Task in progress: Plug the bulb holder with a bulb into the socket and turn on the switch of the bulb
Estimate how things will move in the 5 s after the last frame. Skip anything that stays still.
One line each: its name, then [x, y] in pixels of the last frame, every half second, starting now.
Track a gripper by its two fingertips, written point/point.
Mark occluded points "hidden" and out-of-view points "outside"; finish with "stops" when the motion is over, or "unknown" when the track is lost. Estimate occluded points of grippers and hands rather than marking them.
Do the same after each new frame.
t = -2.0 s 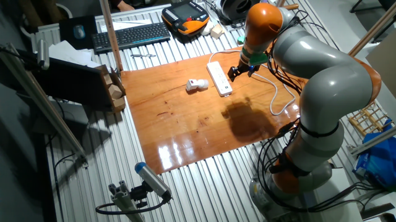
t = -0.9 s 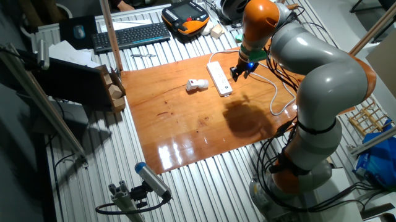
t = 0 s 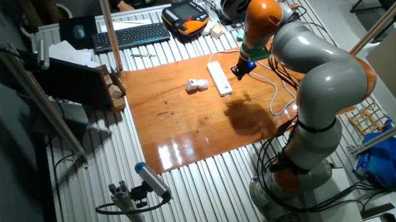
gripper: [238, 79]/[238, 79] [237, 79]/[237, 79] [236, 79]/[236, 79] [236, 79]/[236, 79] [235, 80]/[235, 80] [234, 80]/[234, 80] [235, 80]/[235, 80] [234, 81]/[234, 81] [234, 82]/[234, 82] [233, 82]/[233, 82] [232, 84]/[232, 84]

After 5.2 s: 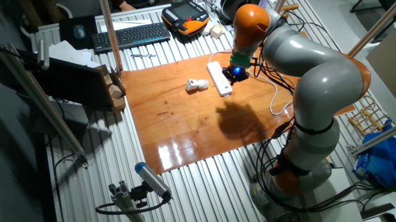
gripper: [231, 84]/[231, 84] [228, 84]/[228, 84] [227, 85]/[227, 85] [224, 87]/[224, 87] [222, 88]/[222, 88] [221, 87]/[221, 87] [218, 87]/[218, 87] [216, 86]/[216, 86] [216, 86]/[216, 86] [216, 86]/[216, 86] [212, 86]/[212, 86]

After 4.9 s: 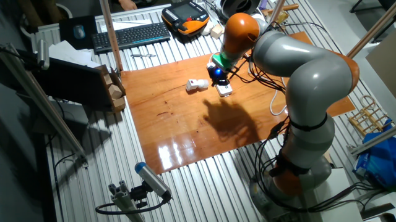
gripper: [214, 86]/[214, 86] [208, 86]/[208, 86] [202, 85]/[202, 85] [199, 85]/[199, 85] [198, 86]/[198, 86] [198, 86]/[198, 86] [197, 85]/[197, 85] [193, 85]/[193, 85] [189, 84]/[189, 84] [192, 84]/[192, 84] [194, 84]/[194, 84]

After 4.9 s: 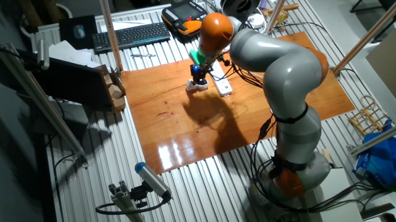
gripper: [194, 84]/[194, 84] [192, 81]/[195, 86] [190, 77]/[194, 88] [190, 77]/[194, 88] [191, 77]/[195, 87] [193, 76]/[197, 89] [192, 77]/[196, 90] [191, 77]/[196, 90] [190, 79]/[195, 90] stops

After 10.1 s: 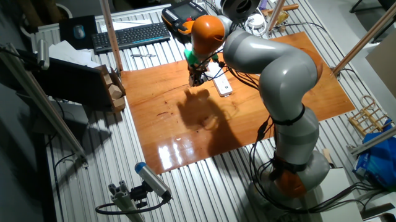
white bulb holder with bulb: [198, 79] [195, 79] [192, 81] [196, 78] [196, 78] [198, 78] [206, 76] [214, 73] [221, 72] [230, 73] [237, 73]
gripper: [191, 79]/[194, 85] [185, 81]/[188, 87] [184, 81]/[187, 88] [187, 79]/[190, 86] [187, 79]/[190, 86] [187, 79]/[190, 86] [192, 77]/[196, 83] [202, 73]/[204, 79] [212, 73]/[214, 80] [222, 74]/[225, 80] [226, 74]/[229, 80]

